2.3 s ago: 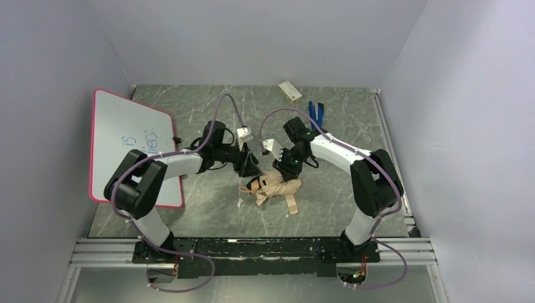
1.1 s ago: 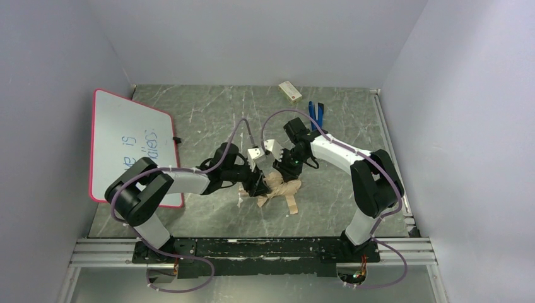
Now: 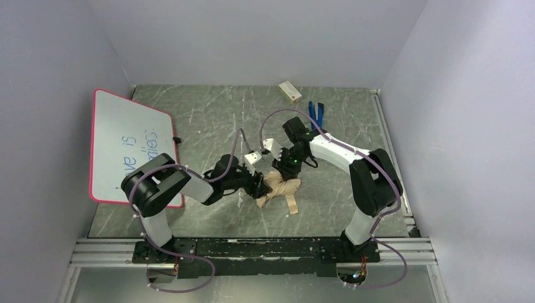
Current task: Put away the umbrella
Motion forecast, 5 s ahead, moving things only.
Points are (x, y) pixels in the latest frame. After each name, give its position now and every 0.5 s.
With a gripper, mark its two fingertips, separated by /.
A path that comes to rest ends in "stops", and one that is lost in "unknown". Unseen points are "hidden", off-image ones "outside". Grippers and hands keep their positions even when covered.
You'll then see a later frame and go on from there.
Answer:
robot's right gripper: (284, 179)/(285, 174) (285, 178)/(287, 170) (282, 158)/(289, 144) (294, 154)/(307, 153) (309, 193)/(320, 202) (305, 199)/(313, 204) (305, 198)/(308, 201) (304, 198)/(307, 200) (306, 200)/(306, 200) (301, 204)/(301, 205) (298, 208)/(298, 208)

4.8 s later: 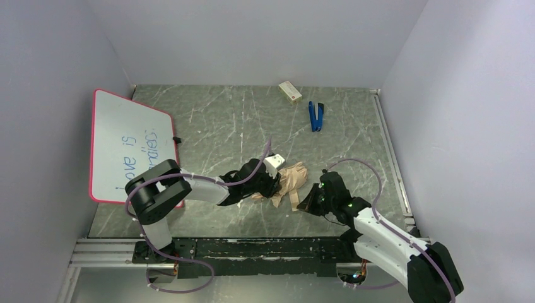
beige folded umbrella: (284, 182) (285, 182) (286, 182) (286, 182) (286, 182) (284, 184) (283, 193) (283, 202) stops
robot's left gripper: (275, 182)/(280, 187) (275, 181)/(280, 186) (276, 183)/(281, 189) (276, 184)/(281, 190) (277, 184)/(281, 191) (274, 186)/(279, 193) (277, 196)/(280, 202) (281, 211)/(282, 215) stops
robot's right gripper: (299, 207)/(299, 207) (297, 206)/(298, 206) (299, 202)/(299, 202) (300, 200)/(300, 200) (300, 199)/(300, 199) (298, 189)/(298, 189) (295, 186)/(296, 186) (301, 194)/(301, 194) (303, 193)/(303, 193) (298, 189)/(298, 189) (292, 189)/(292, 189)

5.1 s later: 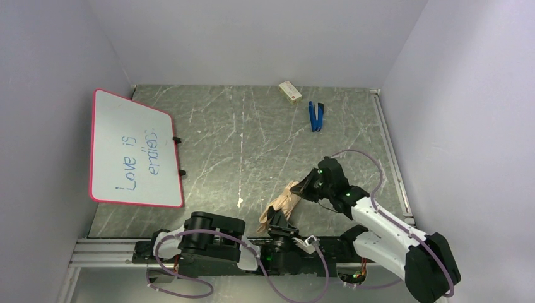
beige folded umbrella: (282, 204) (282, 206) (284, 204) (288, 209) (291, 207) (295, 197) (299, 187) (291, 177) (283, 167) (281, 164) (278, 164)
robot's left gripper: (281, 212)/(283, 216) (281, 212)/(283, 216) (282, 213)/(283, 217) (283, 219)/(285, 224) (286, 210)/(287, 216) (290, 197)/(290, 203) (290, 186)/(289, 192) (278, 169)/(277, 175) (272, 163)/(272, 169) stops
robot's right gripper: (292, 189)/(292, 189) (287, 183)/(290, 186) (290, 160)/(297, 162) (292, 120)/(305, 113) (285, 128)/(292, 114) (299, 128)/(306, 115) (311, 135)/(317, 123) (306, 145)/(310, 133) (291, 164)/(292, 152) (289, 169)/(290, 156) (286, 166)/(286, 161)

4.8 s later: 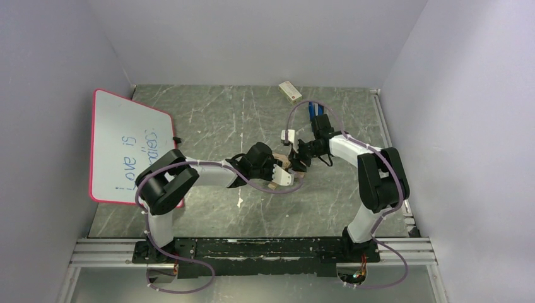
beige folded umbrella: (280, 164) (275, 163) (274, 163) (272, 162) stops
robot's left gripper: (272, 163)/(271, 169) (265, 161)/(265, 170) (257, 147)/(261, 170) (238, 105)/(247, 119) (257, 126)/(259, 144) (267, 146)/(264, 163) (266, 153)/(264, 169) (265, 160)/(265, 163) stops
robot's right gripper: (288, 169)/(288, 159) (282, 165)/(282, 162) (282, 163)/(283, 160) (281, 163)/(281, 160) (279, 163)/(279, 159) (278, 162)/(278, 158) (278, 162)/(278, 158) (278, 161)/(278, 158) (280, 168)/(282, 157) (282, 164)/(292, 157) (283, 181)/(290, 184)

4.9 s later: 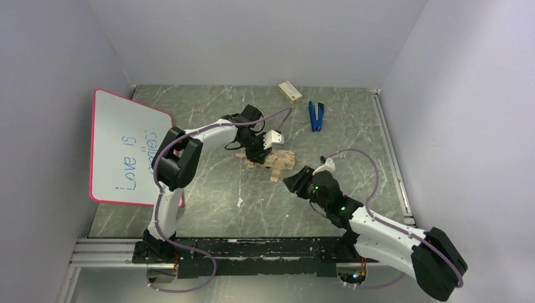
robot's right gripper: (285, 179)/(291, 182) (278, 182)/(284, 189) (281, 177)/(284, 183) (275, 174)/(278, 179) (274, 172)/(276, 176) (278, 176)/(278, 176) (274, 188)/(274, 188) (277, 184)/(277, 185) (283, 176)/(283, 176) (283, 180)/(283, 180) (279, 175)/(279, 175)

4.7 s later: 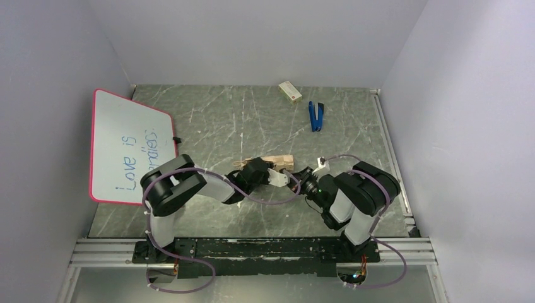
beige folded umbrella: (269, 164) (269, 167) (270, 170) (270, 172) (268, 172) (265, 172) (265, 174) (270, 177) (272, 177) (275, 179) (276, 178)
robot's left gripper: (261, 160)/(261, 166) (261, 164)/(262, 170) (262, 170)/(262, 175) (263, 171)/(263, 176) (261, 172)/(262, 177) (261, 174)/(261, 179) (264, 178)/(263, 182) (266, 179)/(265, 184) (268, 179)/(267, 184) (272, 181)/(270, 189) (273, 174)/(276, 192)
robot's right gripper: (281, 175)/(281, 175) (279, 178)/(279, 178) (284, 173)/(284, 173) (283, 172)/(283, 172) (280, 167)/(280, 167) (277, 163)/(277, 163) (274, 154)/(275, 155) (275, 153)/(277, 154) (285, 119)/(294, 119) (292, 123)/(304, 121) (297, 133)/(310, 132)

